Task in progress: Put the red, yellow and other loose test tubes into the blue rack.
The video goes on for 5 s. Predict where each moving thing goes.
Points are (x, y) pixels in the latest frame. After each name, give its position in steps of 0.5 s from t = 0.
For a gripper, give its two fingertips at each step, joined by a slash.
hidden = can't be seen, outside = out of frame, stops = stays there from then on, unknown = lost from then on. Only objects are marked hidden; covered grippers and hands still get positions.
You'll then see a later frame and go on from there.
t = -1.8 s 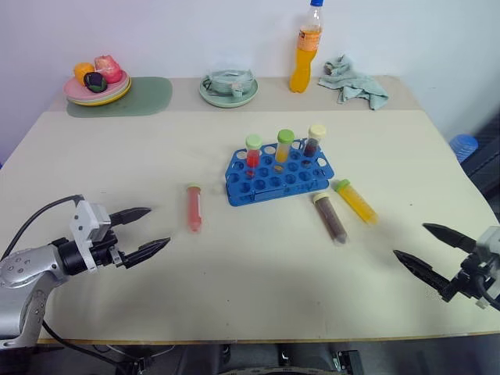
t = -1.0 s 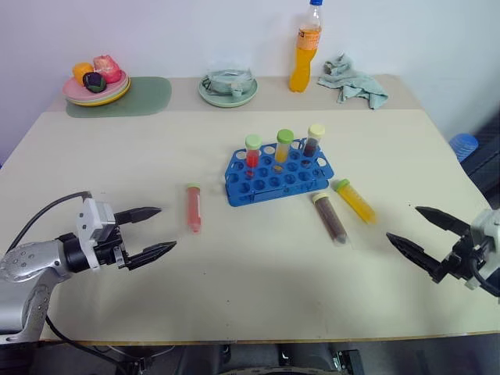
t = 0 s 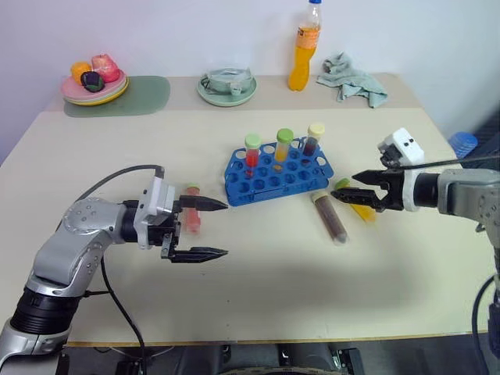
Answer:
brown test tube with cream cap: (330, 218) (330, 218) (330, 218) (323, 222) (298, 245) (279, 270) (276, 277) (278, 275) (283, 263) (291, 241) (301, 221)
left gripper: (229, 206)/(229, 252) (227, 207)/(227, 252) (220, 205)/(222, 249) (216, 204)/(219, 248) (214, 205)/(217, 248) (209, 216)/(208, 261) (209, 227)/(205, 272) (209, 230)/(204, 275) (210, 229)/(204, 274) (213, 225)/(209, 269) (213, 221)/(212, 263)
right gripper: (330, 193)/(352, 177) (317, 201)/(339, 188) (311, 211)/(332, 200) (308, 217)/(321, 207) (297, 204)/(305, 194) (295, 274)/(300, 244) (290, 291)/(297, 261) (291, 293)/(298, 265) (288, 278)/(296, 252) (288, 251)/(299, 228) (288, 232)/(301, 212)

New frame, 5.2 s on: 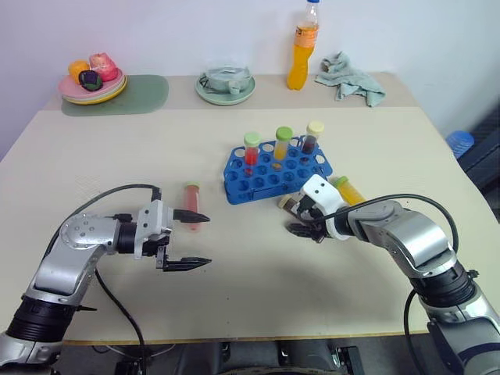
brown test tube with cream cap: (305, 215) (305, 215) (306, 214) (302, 218) (318, 149) (321, 142) (322, 147) stops
left gripper: (211, 220)/(212, 260) (214, 215)/(221, 254) (217, 213)/(226, 253) (216, 211)/(225, 250) (217, 202)/(227, 241) (214, 199)/(227, 235) (207, 195)/(220, 231) (202, 196)/(216, 233) (205, 196)/(218, 233) (214, 193)/(228, 229) (219, 187)/(234, 223)
right gripper: (286, 227)/(300, 207) (284, 216)/(297, 201) (288, 213)/(296, 201) (285, 219)/(294, 206) (304, 140)/(322, 135) (313, 130)/(331, 130) (316, 135)/(333, 138) (309, 140)/(338, 140) (304, 149)/(337, 143) (305, 154)/(334, 147) (304, 152)/(331, 142)

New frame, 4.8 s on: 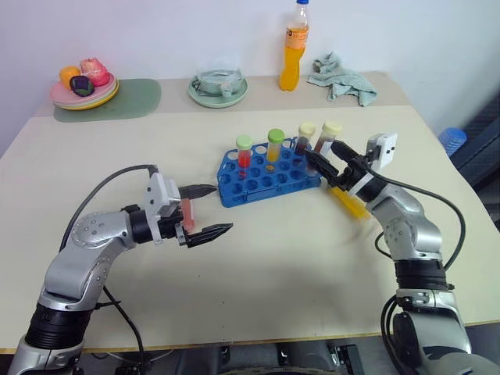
brown test tube with cream cap: (322, 147) (322, 147) (323, 149) (324, 152) (324, 157) (324, 161) (324, 162) (325, 162) (325, 162) (326, 162) (321, 162)
yellow test tube with green cap: (348, 199) (348, 199) (351, 200) (352, 201) (352, 200) (352, 200) (353, 200) (355, 199) (353, 205) (305, 151) (289, 149)
left gripper: (218, 187)/(234, 224) (220, 186)/(235, 222) (218, 191)/(233, 227) (215, 195)/(231, 231) (217, 195)/(232, 231) (219, 195)/(234, 231) (222, 195)/(237, 232) (220, 198)/(235, 234) (218, 199)/(233, 234) (214, 204)/(228, 239) (214, 198)/(228, 234)
right gripper: (304, 150)/(331, 141) (304, 154)/(330, 144) (308, 151)/(329, 144) (313, 155)/(331, 148) (322, 169)/(342, 157) (331, 184)/(352, 166) (337, 190)/(356, 173) (340, 195)/(354, 182) (337, 205)/(349, 192) (290, 143)/(310, 134) (279, 139)/(298, 136)

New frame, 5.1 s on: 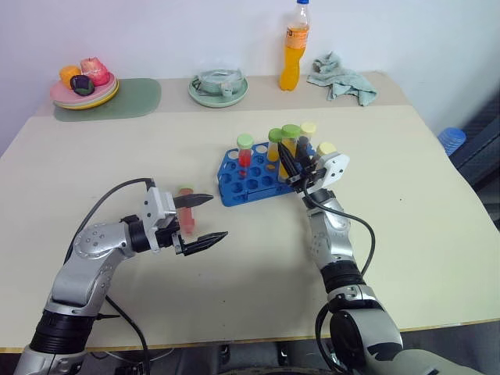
brown test tube with cream cap: (320, 162) (317, 161) (315, 160) (312, 161) (310, 161) (313, 160) (317, 162) (325, 164) (329, 164) stops
yellow test tube with green cap: (287, 152) (286, 151) (283, 152) (280, 154) (278, 156) (282, 162) (285, 168) (293, 169) (297, 169) stops
red test tube with light green cap: (186, 211) (184, 211) (183, 212) (182, 213) (182, 214) (183, 212) (187, 209) (194, 206) stops
left gripper: (214, 196)/(228, 232) (210, 198)/(224, 233) (207, 199)/(221, 234) (206, 198)/(221, 232) (205, 197)/(222, 230) (205, 192)/(223, 224) (198, 165)/(224, 189) (179, 152)/(212, 160) (181, 157)/(209, 161) (181, 177)/(213, 175) (177, 193)/(212, 188)
right gripper: (279, 142)/(298, 141) (278, 141)/(297, 140) (274, 143)/(293, 141) (271, 145)/(290, 142) (268, 148)/(287, 143) (270, 159)/(295, 144) (286, 171)/(310, 148) (320, 209)/(331, 174) (323, 202)/(331, 164) (318, 196)/(328, 159) (317, 198)/(328, 161)

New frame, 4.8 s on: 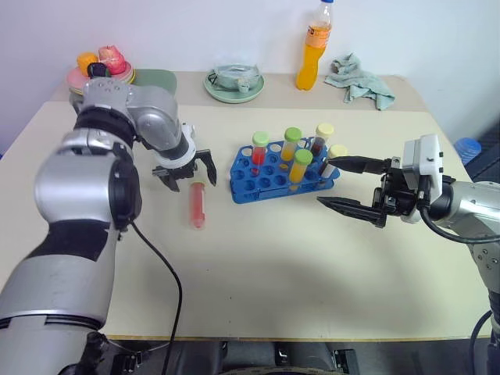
red test tube with light green cap: (198, 205) (192, 204) (187, 203) (203, 184) (229, 161) (257, 144) (263, 153) (268, 162) stops
left gripper: (178, 191)/(215, 186) (175, 195)/(207, 192) (173, 199)/(200, 198) (198, 176)/(213, 178) (228, 148)/(241, 154) (260, 126)/(270, 136) (265, 137)/(276, 148) (270, 148)/(281, 159) (272, 150)/(283, 161) stops
right gripper: (316, 198)/(327, 161) (317, 198)/(329, 161) (318, 198)/(330, 161) (322, 204)/(336, 171) (326, 211)/(344, 183) (332, 223)/(354, 200) (340, 230)/(364, 207) (347, 237)/(374, 215) (348, 236)/(376, 214) (348, 232)/(377, 211) (348, 228)/(378, 207)

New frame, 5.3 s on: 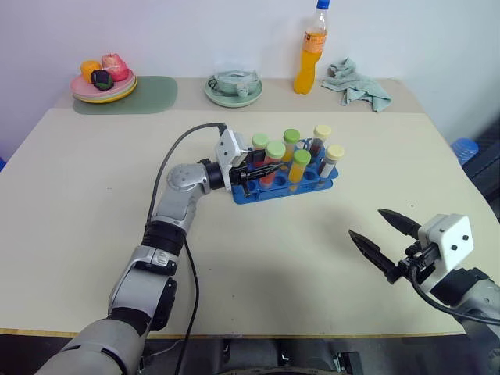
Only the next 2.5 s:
red test tube with light green cap: (270, 165) (270, 165) (270, 165) (268, 168) (267, 171) (266, 175)
left gripper: (273, 152)/(284, 163) (272, 152)/(284, 164) (271, 152)/(282, 164) (257, 157)/(270, 174) (240, 164)/(255, 186) (223, 170)/(241, 198)
right gripper: (348, 230)/(377, 209) (349, 229)/(379, 207) (348, 230)/(378, 208) (350, 233)/(379, 211) (353, 237)/(381, 216) (355, 241)/(383, 220)

